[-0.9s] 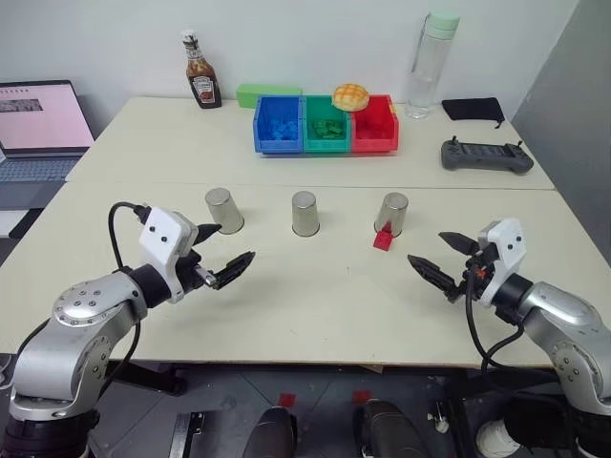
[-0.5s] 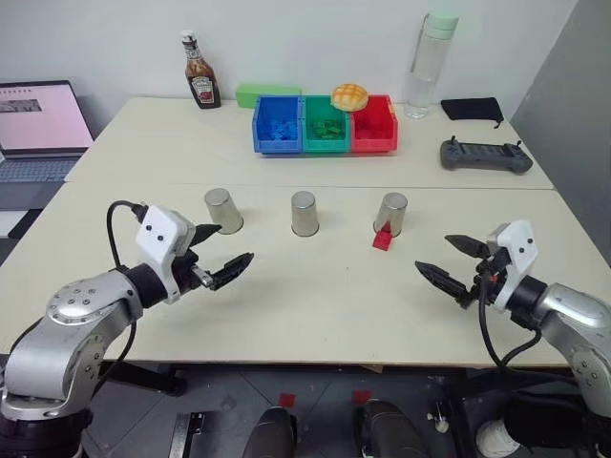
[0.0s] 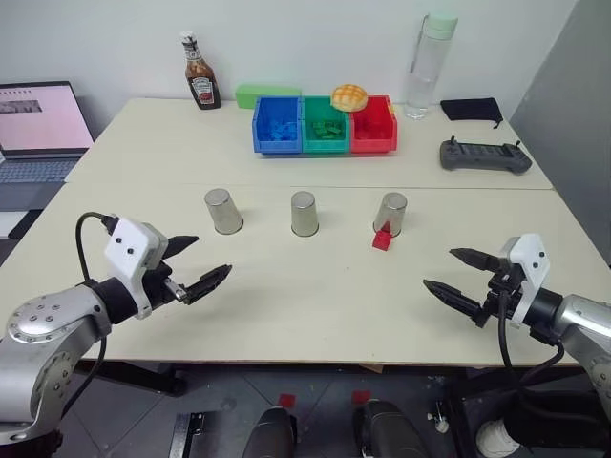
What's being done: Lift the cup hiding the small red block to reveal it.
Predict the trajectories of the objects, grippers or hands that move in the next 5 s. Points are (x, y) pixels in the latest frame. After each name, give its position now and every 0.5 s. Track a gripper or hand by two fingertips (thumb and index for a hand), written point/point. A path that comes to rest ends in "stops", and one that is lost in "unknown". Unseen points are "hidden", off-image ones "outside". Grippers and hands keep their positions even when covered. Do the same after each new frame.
steel cup: (390, 215) (390, 208) (389, 201) (374, 209) (334, 196) (302, 216) (302, 216) (302, 216) (300, 215) (298, 215) (307, 209)
steel cup: (305, 214) (305, 214) (305, 214) (311, 216) (326, 222) (383, 216) stops
left gripper: (200, 238)/(232, 266) (197, 237)/(230, 266) (194, 237)/(228, 265) (195, 236)/(229, 265) (197, 237)/(230, 265) (198, 241)/(231, 269) (182, 253)/(215, 282) (182, 245)/(216, 275) (188, 240)/(221, 271) (194, 236)/(225, 268) (196, 236)/(227, 268)
right gripper: (449, 251)/(423, 281) (446, 251)/(421, 280) (443, 250)/(418, 280) (440, 250)/(416, 280) (434, 251)/(411, 282) (434, 249)/(411, 281) (432, 245)/(409, 277) (404, 226)/(382, 259) (351, 210)/(329, 235) (298, 194)/(277, 212) (310, 192)/(287, 209)
hand on the left: outside outside (397, 203)/(370, 198) (385, 210)/(356, 205) (345, 194)/(321, 187) (350, 155)/(325, 131) outside outside outside outside outside
hand on the right: outside outside outside outside (306, 216)/(314, 235) (375, 151)/(369, 172) outside outside outside outside outside

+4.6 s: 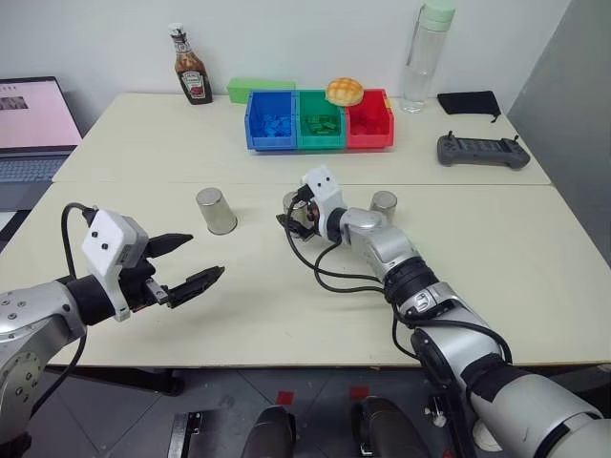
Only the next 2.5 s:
steel cup: (298, 215) (310, 208) (321, 201) (329, 203) (331, 214) (334, 214)
right gripper: (299, 198)/(276, 217) (313, 190)/(290, 207) (327, 182)/(304, 198) (335, 183)/(312, 199) (337, 188)/(311, 210) (350, 151)/(316, 178)

